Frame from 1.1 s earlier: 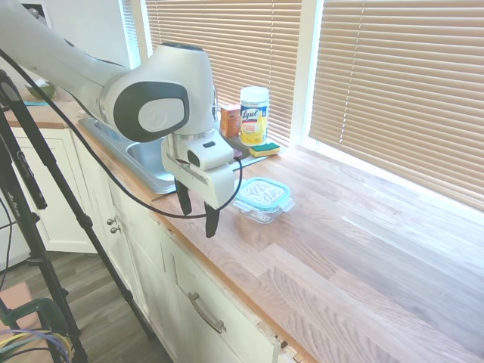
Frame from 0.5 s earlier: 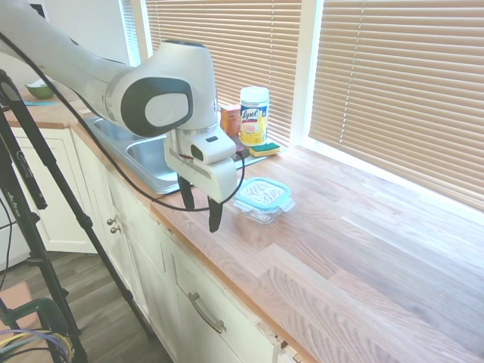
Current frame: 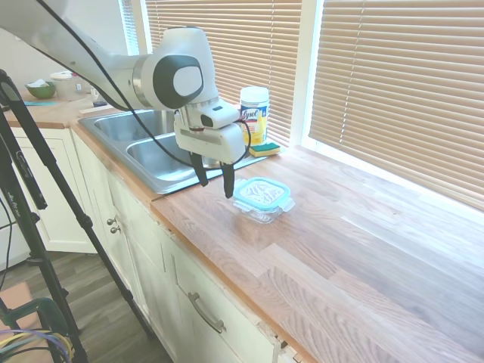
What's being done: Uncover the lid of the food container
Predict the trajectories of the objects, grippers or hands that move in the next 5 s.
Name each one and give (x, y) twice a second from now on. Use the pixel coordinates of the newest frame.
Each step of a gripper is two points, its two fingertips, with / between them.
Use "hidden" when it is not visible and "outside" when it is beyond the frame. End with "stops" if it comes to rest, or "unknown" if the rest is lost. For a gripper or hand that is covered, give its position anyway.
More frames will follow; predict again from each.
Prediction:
clear lid with blue rim: (262, 194) (262, 194) (262, 194) (262, 194) (262, 194) (262, 194) (262, 191) (270, 180) (282, 191) (293, 205) (289, 221)
gripper: (229, 191)/(208, 182) (237, 178)/(217, 179) (241, 178)/(225, 189) (243, 178)/(228, 194) (245, 178)/(231, 193) (246, 181)/(238, 190) (243, 174)/(240, 178) (253, 155)/(253, 155) (282, 154)/(282, 154) (294, 171)/(294, 171) (296, 210)/(296, 210)

